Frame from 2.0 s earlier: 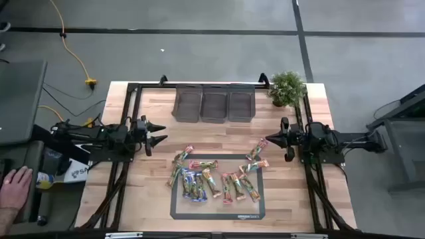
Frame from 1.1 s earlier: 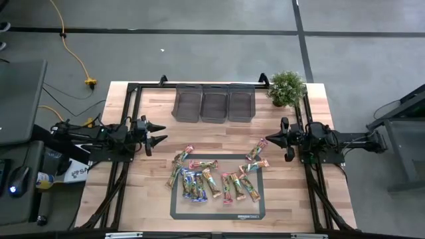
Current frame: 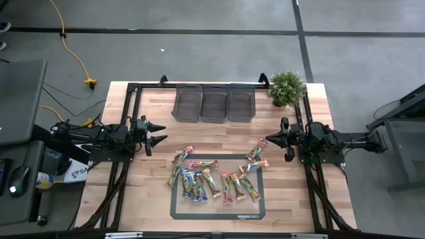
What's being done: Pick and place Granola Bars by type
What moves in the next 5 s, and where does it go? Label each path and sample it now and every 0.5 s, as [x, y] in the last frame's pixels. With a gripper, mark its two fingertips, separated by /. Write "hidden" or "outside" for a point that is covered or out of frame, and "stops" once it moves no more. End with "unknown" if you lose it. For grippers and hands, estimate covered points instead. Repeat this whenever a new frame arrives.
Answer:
robot's right gripper: [266, 139]/[266, 139] [266, 139]/[266, 138] [266, 139]/[266, 139] [266, 139]/[266, 139] [266, 138]/[266, 138] [266, 137]/[266, 137] [272, 122]/[272, 122] [263, 132]/[263, 132] [259, 140]/[258, 139] [258, 153]/[253, 145] [257, 154]/[251, 147]

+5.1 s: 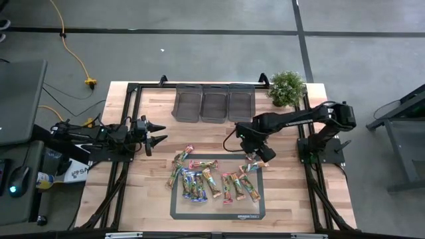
pink granola bar: [256, 149] [256, 149] [256, 149] [256, 149] [256, 149] [256, 149] [256, 149] [256, 149] [252, 147] [240, 140] [227, 128]
robot's right gripper: [256, 154]/[251, 147] [266, 151]/[262, 144] [263, 155]/[257, 149] [259, 157]/[253, 151] [256, 154]/[251, 147] [257, 156]/[252, 150] [258, 156]/[253, 150] [257, 154]/[254, 151] [252, 152]/[250, 149] [234, 147]/[233, 144] [219, 131]/[220, 127]

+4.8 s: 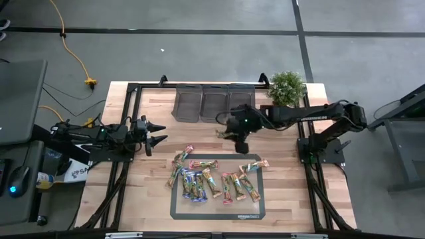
pink granola bar: [230, 133] [228, 121] [241, 108] [248, 99] [256, 89] [247, 88] [245, 89] [245, 93] [245, 95] [244, 99] [241, 102]
robot's right gripper: [224, 138]/[223, 134] [217, 129]/[217, 125] [235, 112]/[236, 108] [249, 105]/[251, 101] [247, 86]/[250, 84] [239, 84]/[242, 82] [244, 90]/[248, 89] [243, 92]/[246, 92] [244, 94]/[248, 94] [242, 98]/[245, 97] [236, 101]/[239, 100]

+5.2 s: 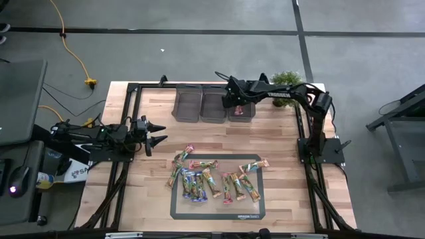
robot's right gripper: [235, 101]/[238, 101] [233, 102]/[238, 101] [231, 96]/[237, 94] [230, 97]/[234, 92] [235, 131]/[236, 126] [238, 157]/[238, 150] [234, 180]/[236, 174] [233, 197]/[237, 191] [224, 188]/[230, 185] [209, 187]/[214, 184] [196, 185]/[202, 180]

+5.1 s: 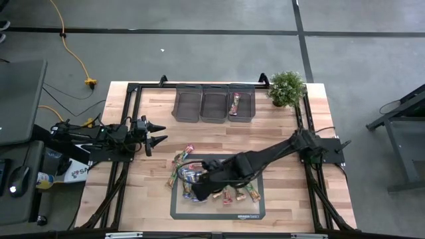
robot's right gripper: [203, 184]/[210, 179] [224, 187]/[230, 184] [222, 193]/[231, 190] [221, 184]/[230, 181] [223, 187]/[231, 184] [223, 190]/[232, 188] [221, 189]/[230, 187] [222, 189]/[229, 187] [224, 188]/[228, 187] [224, 188]/[227, 187] [218, 185]/[221, 184]

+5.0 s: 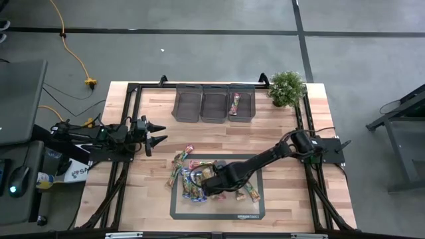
pink granola bar: [220, 184] [219, 182] [218, 179] [218, 171] [226, 123] [235, 94] [237, 92] [238, 96] [238, 100] stops
robot's right gripper: [218, 185]/[221, 184] [215, 186]/[218, 185] [213, 186]/[215, 184] [215, 171]/[217, 168] [223, 123]/[226, 120] [231, 90]/[234, 89] [239, 98]/[242, 98] [238, 94]/[241, 94] [235, 100]/[238, 100] stops

